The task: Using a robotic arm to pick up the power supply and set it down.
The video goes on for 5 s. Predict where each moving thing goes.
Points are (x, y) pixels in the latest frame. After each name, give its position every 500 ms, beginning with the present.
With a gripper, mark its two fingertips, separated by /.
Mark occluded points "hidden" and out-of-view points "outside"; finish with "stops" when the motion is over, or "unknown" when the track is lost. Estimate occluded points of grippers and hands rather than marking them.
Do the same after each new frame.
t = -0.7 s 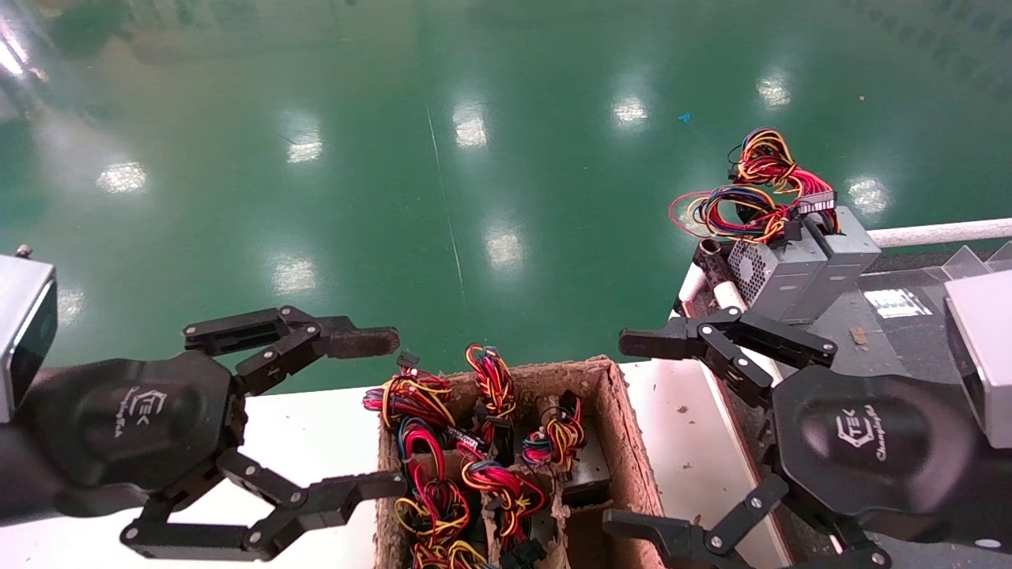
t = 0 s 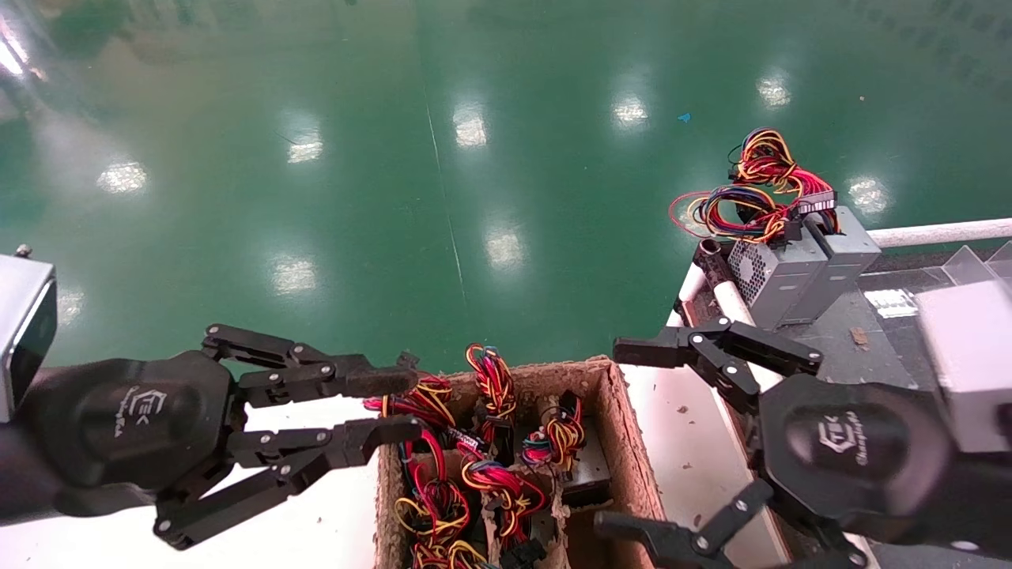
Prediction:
grey power supply with coloured cables: (572, 466) (572, 466) (572, 466) (572, 466) (575, 466) (580, 455) (607, 378) (696, 147) (909, 99) (962, 189) (947, 251)
robot's left gripper: (418, 438)/(415, 375) (421, 413)/(420, 397) (421, 415)/(420, 395) (417, 443)/(413, 371) (402, 485)/(396, 341) (392, 503)/(387, 331) stops
robot's right gripper: (629, 510)/(637, 384) (589, 498)/(605, 405) (565, 491)/(582, 414) (553, 472)/(567, 415) (548, 453)/(555, 428) (558, 409)/(562, 397) (609, 300)/(614, 288) outside outside outside outside

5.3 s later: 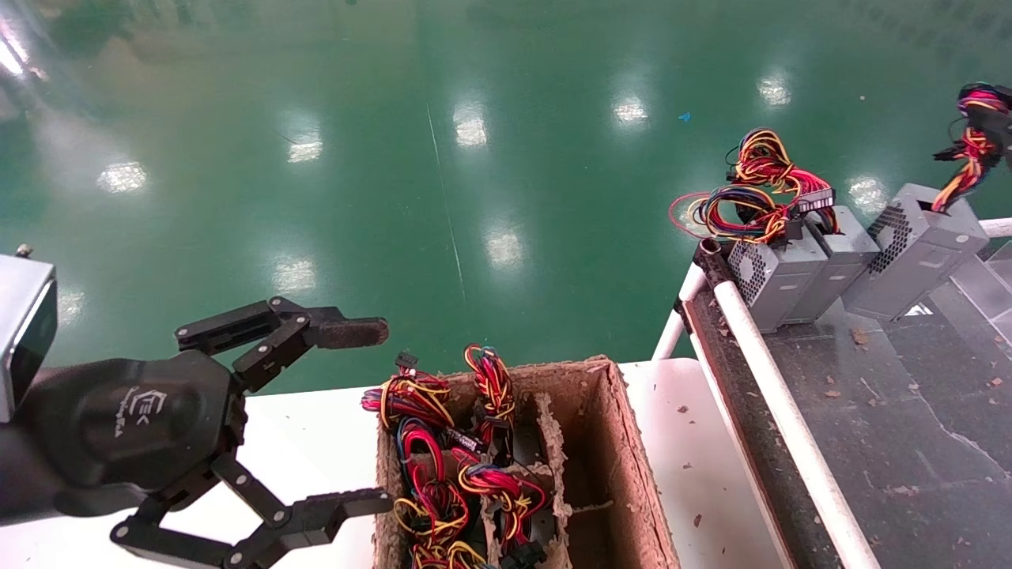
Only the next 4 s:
grey power supply with coloured cables: (920, 242) (876, 243) (865, 250) stops
robot's right gripper: (987, 120)/(1000, 111) (916, 130)/(927, 122) (883, 148)/(892, 140) (884, 150)/(903, 134) (837, 162)/(877, 122) (760, 220)/(806, 157) (696, 304)/(731, 223) (650, 442)/(664, 327) (639, 551)/(639, 401)

